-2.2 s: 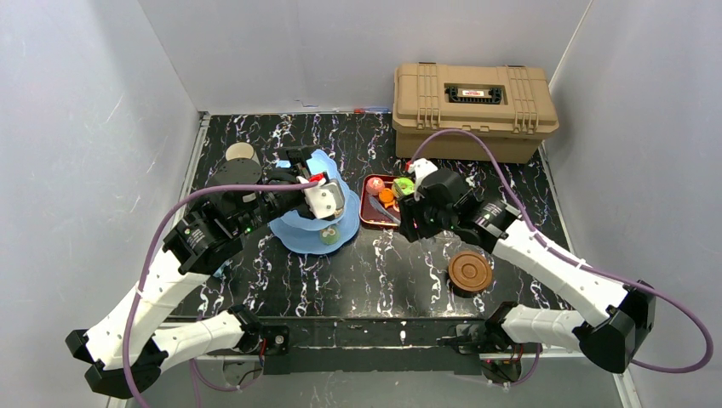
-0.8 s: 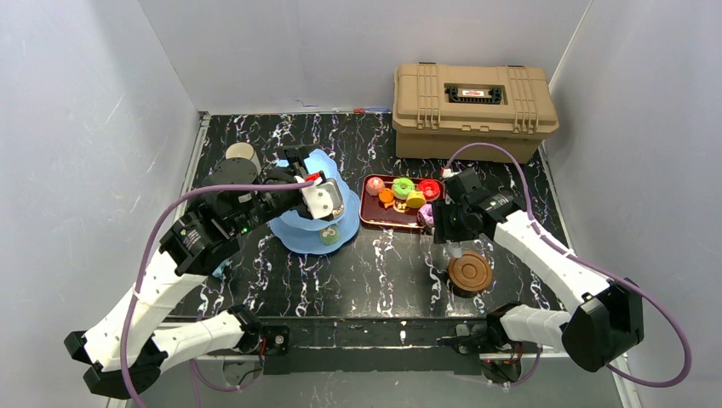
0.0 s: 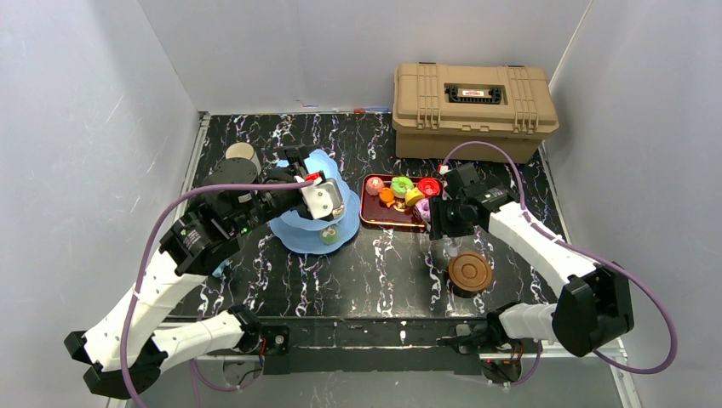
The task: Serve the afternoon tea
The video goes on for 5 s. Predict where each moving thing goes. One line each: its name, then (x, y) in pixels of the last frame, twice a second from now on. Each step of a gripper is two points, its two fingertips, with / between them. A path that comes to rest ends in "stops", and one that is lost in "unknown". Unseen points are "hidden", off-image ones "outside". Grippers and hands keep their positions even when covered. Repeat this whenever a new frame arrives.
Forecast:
purple donut: (424, 210) (423, 211) (416, 209) (395, 211) (369, 222) (341, 238) (322, 240) (304, 241) stops
metal serving tongs: (439, 229) (439, 229) (433, 227) (418, 229) (397, 239) (369, 261) (349, 264) (330, 267) stops
robot's right gripper: (431, 236)/(449, 235) (431, 235)/(449, 233) (428, 232)/(446, 229) (418, 233)/(434, 230) (395, 247)/(410, 240) (367, 270)/(382, 260) (342, 281)/(356, 270) (327, 275)/(342, 265) (321, 268)/(336, 259) (321, 271)/(336, 262) (325, 273)/(341, 264)

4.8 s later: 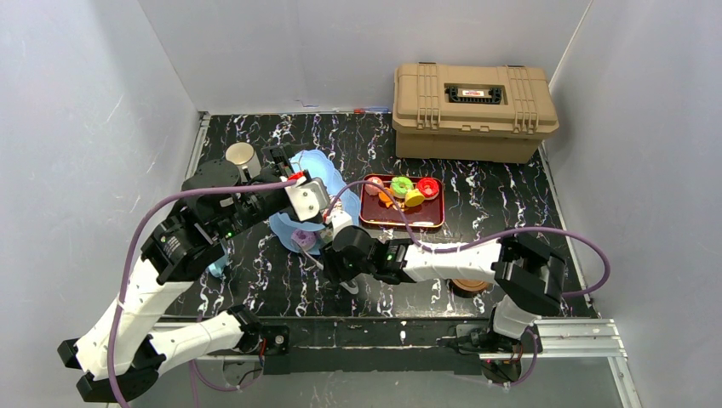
metal serving tongs: (326, 266) (328, 267) (329, 264) (362, 260) (403, 236) (420, 216) stops
robot's right gripper: (324, 273)/(339, 264) (325, 275)/(342, 265) (327, 271)/(344, 261) (358, 274)/(376, 264) (407, 240)/(427, 237) (414, 220)/(434, 218) stops

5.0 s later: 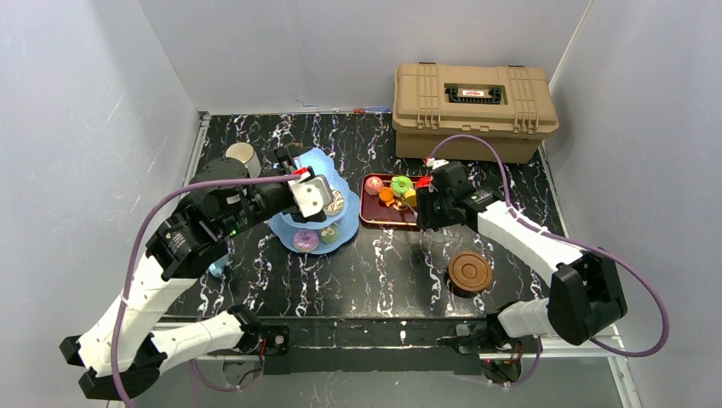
yellow cake: (412, 196) (412, 196) (411, 196) (410, 196) (398, 197) (347, 214) (326, 222) hidden hidden hidden hidden
metal serving tongs: (420, 219) (417, 223) (417, 223) (422, 220) (414, 221) (375, 240) (349, 243) (336, 236) (330, 234) stops
robot's right gripper: (418, 223)/(435, 221) (417, 227)/(434, 224) (417, 226)/(432, 224) (420, 224)/(436, 222) (415, 225)/(430, 222) (371, 252)/(384, 243) (347, 253)/(361, 244) (332, 246)/(346, 237) (325, 242)/(339, 234) stops

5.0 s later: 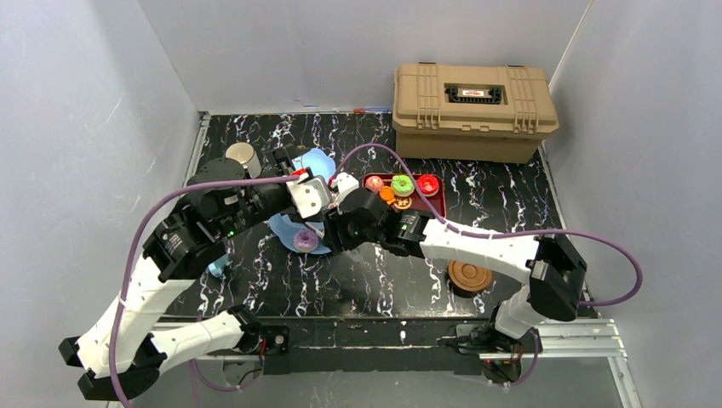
red donut: (426, 184) (426, 184) (426, 184) (426, 184) (426, 184) (427, 184) (428, 185) (428, 186) (427, 187) (426, 187) (385, 197)
metal serving tongs: (328, 233) (336, 233) (371, 238) (418, 212) (430, 208) (435, 207) (435, 209) (436, 209) (436, 208) (437, 207) (401, 216)
robot's right gripper: (323, 241)/(339, 232) (330, 241)/(345, 232) (371, 250)/(387, 241) (416, 219)/(433, 217) (430, 208)/(448, 208) (431, 207)/(451, 207) (429, 208)/(448, 208) (429, 209)/(446, 209) (431, 206)/(448, 206) (431, 209)/(448, 208) (395, 222)/(411, 216)

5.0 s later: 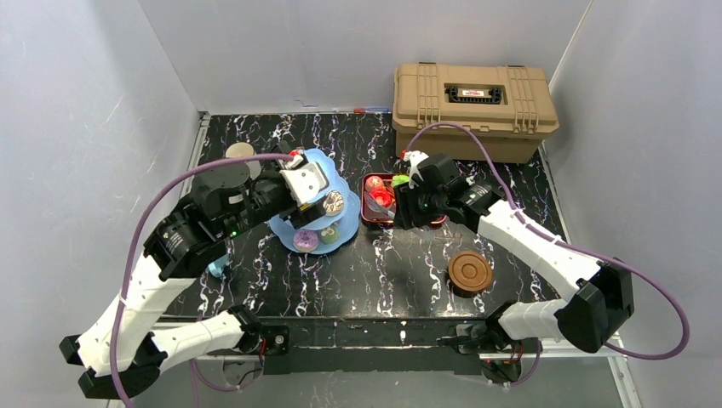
robot's left gripper: (306, 160)/(326, 193) (281, 155)/(309, 172) (290, 152)/(308, 163) (301, 155)/(309, 161) (306, 159)/(306, 159) (302, 151)/(306, 154) (300, 146)/(300, 146) (291, 145)/(291, 145) (292, 151)/(292, 151) (279, 155)/(311, 157) (279, 150)/(290, 191)

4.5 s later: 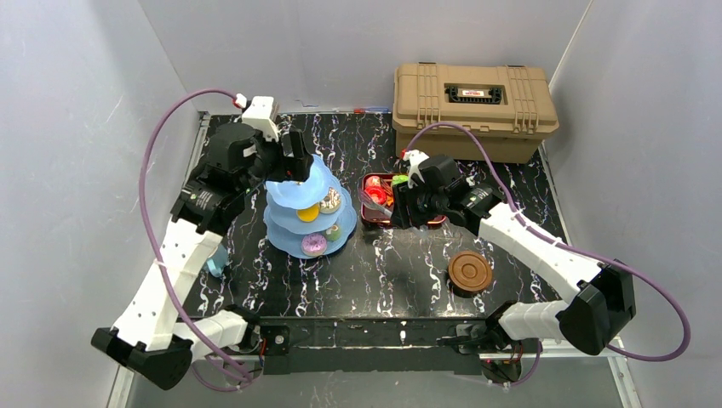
blue tiered cake stand: (309, 207) (309, 207) (309, 207) (309, 207) (309, 207) (311, 203) (310, 189) (309, 192) stops
purple donut: (314, 243) (314, 243) (314, 243) (314, 243) (314, 243) (315, 240) (315, 225) (317, 225) (325, 226) stops
yellow cake: (308, 212) (308, 212) (308, 212) (308, 212) (308, 212) (310, 209) (311, 198) (311, 200) (313, 202) stops
small green cake: (333, 232) (333, 232) (333, 232) (333, 232) (333, 232) (334, 228) (333, 214) (335, 213) (339, 211) stops
white sprinkled donut: (329, 201) (329, 201) (329, 201) (329, 201) (330, 201) (332, 198) (332, 186) stops
robot's left gripper: (279, 155)/(311, 157) (279, 150)/(291, 191) (297, 149)/(281, 181) (297, 156)/(281, 182) (303, 157)/(295, 170) (302, 159)/(301, 161) (303, 150)/(301, 152) (299, 154)/(299, 155) stops

